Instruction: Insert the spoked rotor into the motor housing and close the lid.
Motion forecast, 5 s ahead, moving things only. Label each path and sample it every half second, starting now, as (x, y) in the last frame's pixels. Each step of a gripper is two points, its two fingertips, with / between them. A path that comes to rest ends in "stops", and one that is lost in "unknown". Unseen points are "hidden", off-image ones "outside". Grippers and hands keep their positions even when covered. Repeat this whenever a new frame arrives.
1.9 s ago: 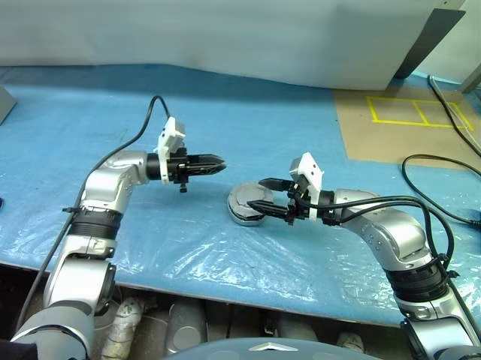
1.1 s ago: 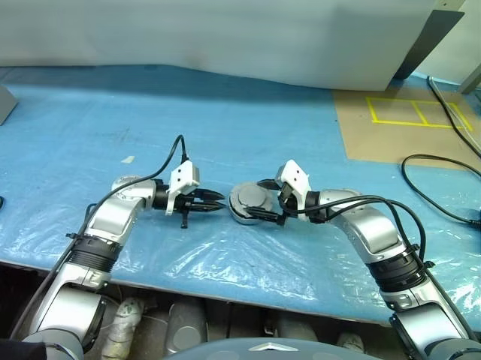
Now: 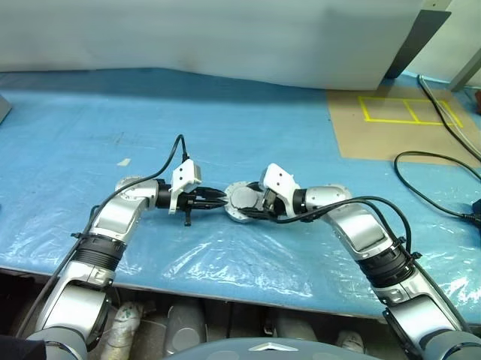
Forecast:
round grey lid: (245, 199) (249, 199) (250, 199) (252, 199) (255, 199) (256, 202) (261, 199) (264, 192) (266, 191) (265, 190) (262, 188)
round metal motor housing: (245, 202) (249, 203) (250, 204) (251, 204) (254, 205) (256, 206) (260, 203) (263, 197) (265, 196) (265, 194) (262, 192)
left gripper: (228, 202)/(226, 194) (230, 203)/(229, 195) (231, 205)/(230, 196) (232, 206)/(231, 197) (232, 207)/(232, 198) (233, 209)/(232, 200) (234, 210)/(234, 202) stops
right gripper: (238, 210)/(247, 185) (240, 207)/(251, 185) (243, 208)/(253, 186) (245, 208)/(255, 186) (250, 207)/(260, 187) (250, 211)/(259, 188) (254, 206)/(265, 185) (257, 198)/(271, 179) (259, 195)/(275, 178) (257, 194)/(274, 178) (255, 190)/(272, 177)

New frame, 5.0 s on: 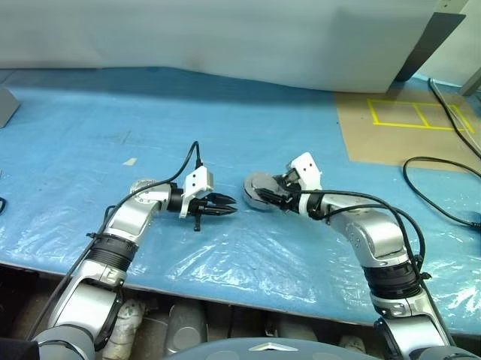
round grey lid: (262, 188) (258, 188) (254, 189) (253, 191) (254, 192) (256, 191) (258, 190) (260, 189) (258, 189) (253, 189) (247, 190)
round metal motor housing: (262, 192) (258, 191) (254, 193) (253, 195) (254, 196) (256, 195) (258, 194) (259, 194) (257, 194) (253, 193) (249, 193)
left gripper: (238, 210)/(237, 201) (236, 210)/(236, 202) (236, 205)/(234, 198) (239, 185)/(236, 179) (242, 187)/(240, 184) (244, 186)/(242, 183) (246, 186)/(244, 182) (246, 186)/(244, 182) (244, 185)/(242, 182) (235, 180)/(233, 177) (218, 166)/(216, 164)
right gripper: (255, 190)/(272, 177) (250, 188)/(268, 176) (245, 190)/(263, 178) (244, 195)/(262, 181) (247, 193)/(266, 179) (259, 185)/(278, 177) (271, 178)/(290, 174) (271, 189)/(279, 191) (260, 189)/(264, 194) (263, 183)/(265, 189) (259, 181)/(262, 188)

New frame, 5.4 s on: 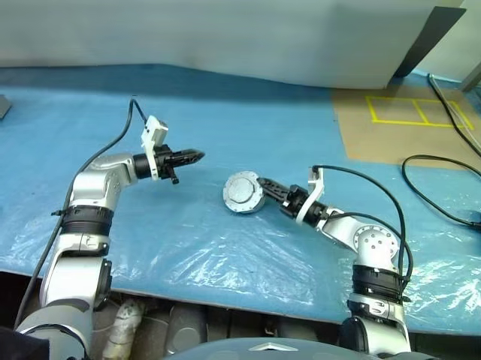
round grey lid: (243, 191) (247, 184) (249, 179) (251, 180) (252, 181) (251, 181) (251, 180) (250, 180) (249, 179) (248, 177) (251, 163)
round metal motor housing: (245, 193) (249, 187) (249, 184) (251, 184) (252, 184) (251, 184) (251, 184) (250, 184) (249, 183) (248, 182) (252, 168)
left gripper: (204, 155)/(202, 153) (213, 157)/(210, 156) (242, 167)/(239, 165) (251, 171)/(249, 169) (252, 173)/(249, 170) (249, 173)/(247, 170) (246, 173)/(244, 170) (243, 168)/(240, 165) (239, 146)/(236, 144) (235, 124)/(232, 123) (231, 133)/(228, 135)
right gripper: (257, 178)/(260, 187) (265, 166)/(267, 172) (266, 168)/(268, 173) (269, 171)/(271, 176) (273, 184)/(275, 188) (267, 188)/(270, 193) (259, 186)/(262, 192) (253, 184)/(257, 192) (254, 184)/(257, 192) (255, 184)/(258, 191) (259, 171)/(262, 179)

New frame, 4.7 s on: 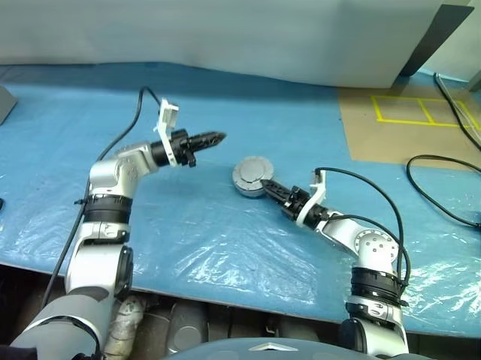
round grey lid: (253, 173) (251, 156) (249, 140) (249, 133) (250, 136) (216, 135) (183, 135) (176, 153) (179, 154) (177, 154) (174, 155)
round metal motor housing: (253, 178) (251, 161) (250, 144) (250, 137) (250, 139) (217, 138) (184, 138) (177, 157) (180, 159) (177, 159) (174, 160)
left gripper: (226, 135)/(223, 134) (234, 132)/(230, 136) (242, 129)/(238, 137) (252, 125)/(247, 135) (254, 123)/(250, 133) (222, 124)/(218, 133) (189, 125)/(187, 134) (180, 141)/(177, 152) (167, 133)/(164, 143) (218, 152)/(207, 143) (260, 169)/(243, 149)
right gripper: (260, 180)/(263, 188) (259, 165)/(262, 173) (258, 149)/(261, 158) (258, 143)/(261, 152) (258, 145)/(262, 155) (257, 142)/(261, 153) (256, 139)/(260, 152) (252, 139)/(256, 151) (255, 139)/(259, 149) (276, 145)/(291, 149) (287, 152)/(310, 152)

